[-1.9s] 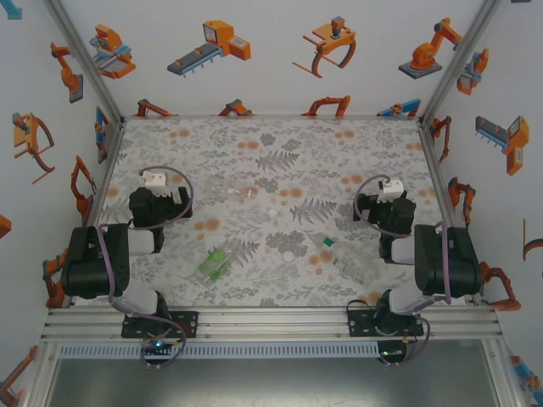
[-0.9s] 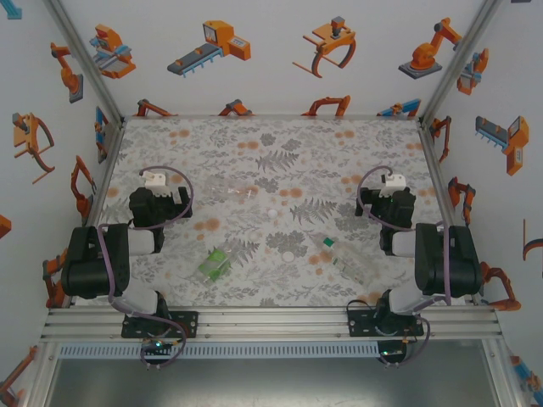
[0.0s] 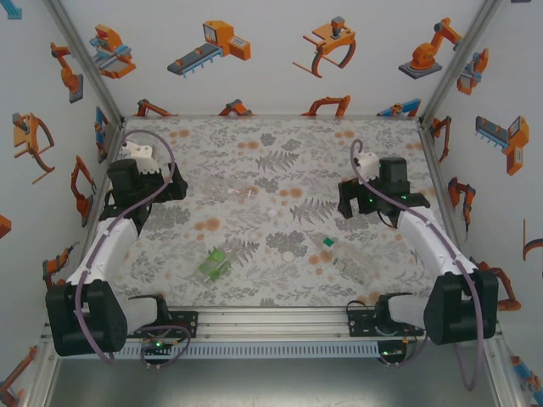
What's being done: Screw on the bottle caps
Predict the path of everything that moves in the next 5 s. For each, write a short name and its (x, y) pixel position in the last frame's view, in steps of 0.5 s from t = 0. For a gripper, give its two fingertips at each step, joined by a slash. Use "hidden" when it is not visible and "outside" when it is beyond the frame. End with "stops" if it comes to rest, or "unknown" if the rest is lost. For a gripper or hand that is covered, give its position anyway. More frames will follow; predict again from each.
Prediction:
clear bottle with green-white label: (348, 261) (348, 261) (348, 261) (340, 249) (331, 234) (307, 194) (282, 156) (274, 149) (271, 150) (264, 154) (233, 157)
robot's left gripper: (156, 173)/(184, 172) (159, 180)/(186, 179) (160, 180)/(187, 179) (164, 182)/(191, 181) (174, 176)/(200, 179) (221, 156)/(236, 173) (260, 152)/(266, 177) (279, 151)/(279, 177) (279, 157)/(280, 173) (273, 162)/(274, 177) (233, 161)/(243, 172)
robot's right gripper: (338, 194)/(361, 186) (326, 254)/(340, 235) (327, 263)/(339, 247) (329, 264)/(338, 252) (318, 241)/(329, 230) (289, 182)/(302, 174) (276, 145)/(281, 134) (269, 145)/(270, 130) (266, 147)/(267, 132) (268, 152)/(272, 133) (288, 162)/(302, 154)

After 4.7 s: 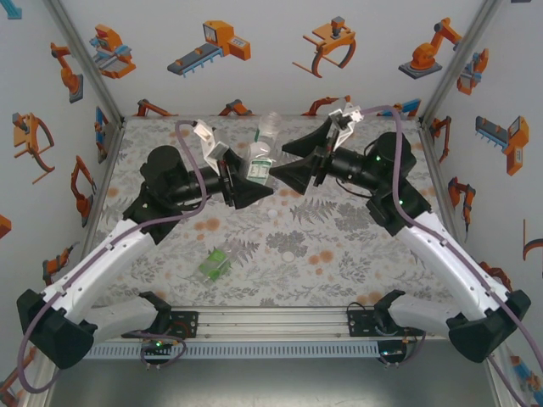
clear bottle with green-white label: (260, 157) (216, 158) (201, 168) (197, 176) (195, 180) (195, 183) stops
robot's left gripper: (264, 163)/(268, 178) (215, 163)/(227, 172) (197, 170)/(209, 176) (193, 189)/(206, 195) (190, 190)/(203, 195) (192, 192)/(206, 198) stops
robot's right gripper: (278, 152)/(287, 134) (282, 187)/(298, 183) (273, 227)/(287, 226) (282, 240)/(294, 240) (282, 242)/(294, 241) (281, 242)/(294, 242) (280, 241)/(293, 240) (279, 241)/(292, 240) (278, 241)/(292, 240) stops

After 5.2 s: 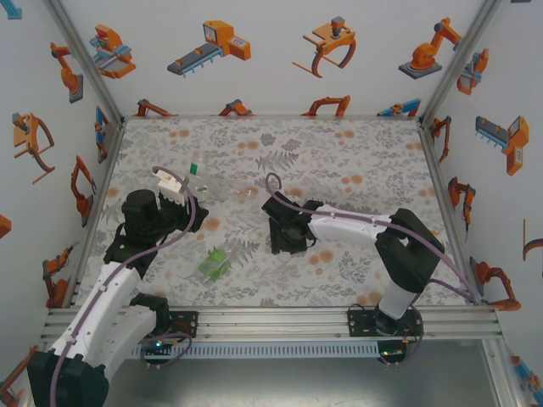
white bottle cap: (285, 256) (285, 256) (286, 255) (287, 255) (287, 255) (287, 254) (290, 250) (292, 246) stops
robot's right gripper: (275, 239)/(289, 239) (276, 242)/(290, 241) (278, 240)/(292, 239) (278, 239)/(293, 239) (278, 240)/(293, 239) (279, 242)/(293, 242) (283, 237)/(289, 239) (304, 224)/(314, 230) (284, 222)/(299, 224) (285, 233)/(299, 233) (286, 234)/(298, 234)

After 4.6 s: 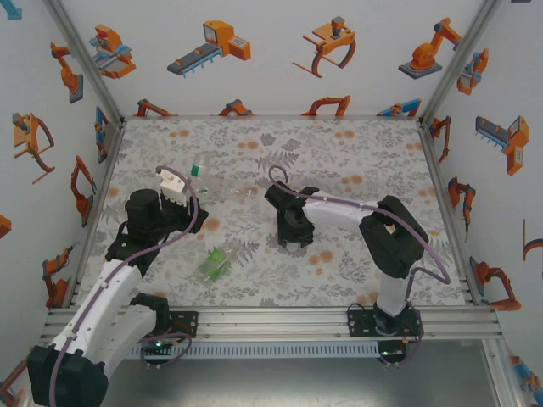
clear bottle with green-white label: (199, 186) (204, 188) (208, 190) (212, 192) (231, 206) (247, 217) stops
white bottle cap: (293, 246) (294, 243) (295, 240) (296, 237) (298, 213) (296, 198) (286, 207) (283, 208) (282, 209) stops
robot's left gripper: (193, 196)/(207, 201) (194, 196)/(207, 201) (194, 196)/(208, 202) (208, 200)/(219, 208) (237, 204)/(240, 221) (243, 216)/(243, 235) (245, 218)/(244, 237) (244, 218)/(244, 237) (245, 217)/(245, 236) (245, 218)/(245, 237) (245, 223)/(244, 241)
robot's right gripper: (285, 233)/(300, 233) (286, 234)/(298, 234) (286, 234)/(298, 234) (287, 221)/(298, 220) (287, 199)/(291, 189) (291, 198)/(291, 182) (278, 212)/(275, 196) (276, 210)/(273, 194) (275, 210)/(273, 194) (274, 211)/(272, 195) (272, 217)/(269, 200)

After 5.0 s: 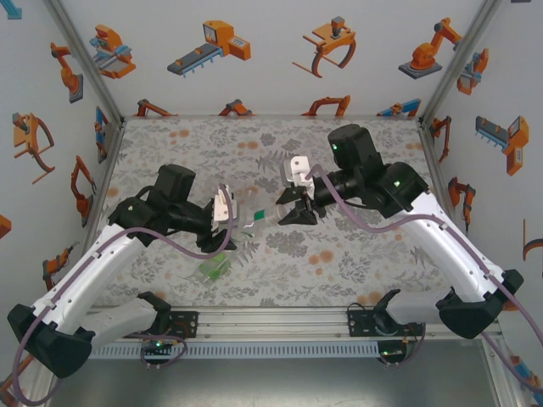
clear bottle with green-white label: (249, 220) (248, 218) (248, 215) (247, 214) (247, 212) stops
white bottle cap: (280, 212) (279, 207) (278, 202) (278, 201) stops
robot's left gripper: (245, 223)/(244, 241) (243, 223)/(243, 241) (243, 215)/(245, 233) (242, 210)/(245, 228) stops
robot's right gripper: (272, 217)/(269, 200) (268, 210)/(269, 196) (275, 183)/(283, 188) (277, 180)/(285, 190) (277, 164)/(291, 163) (276, 200)/(278, 173) (269, 204)/(268, 184) (269, 206)/(268, 184) (269, 203)/(269, 187) (268, 186)/(275, 182) (273, 179)/(282, 187)

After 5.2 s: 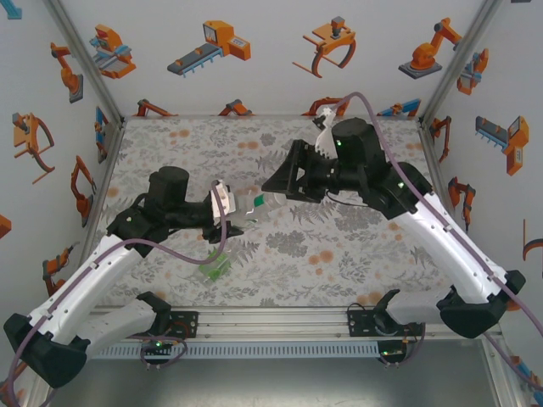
clear bottle with green-white label: (249, 209) (249, 210) (247, 212) (246, 213) (247, 212) (247, 211) (249, 209) (251, 207) (252, 206) (266, 201) (311, 183)
white bottle cap: (280, 198) (279, 198) (278, 199) (277, 200) (276, 200) (276, 199) (279, 197) (281, 195) (282, 194) (295, 187) (334, 165)
robot's left gripper: (247, 208)/(249, 227) (247, 209)/(249, 228) (246, 210)/(248, 229) (246, 211)/(248, 230) (247, 211)/(248, 231) (245, 210)/(247, 229) (243, 207)/(246, 226) (246, 205)/(249, 224) (246, 204)/(249, 222) (244, 194)/(252, 224) (234, 190)/(249, 213)
robot's right gripper: (270, 169)/(284, 176) (274, 189)/(285, 172) (274, 204)/(277, 178) (273, 204)/(274, 179) (267, 198)/(268, 183) (268, 184)/(274, 176) (276, 172)/(285, 177) (269, 166)/(284, 177) (265, 176)/(276, 184) (278, 173)/(288, 181) (330, 146)/(343, 149)

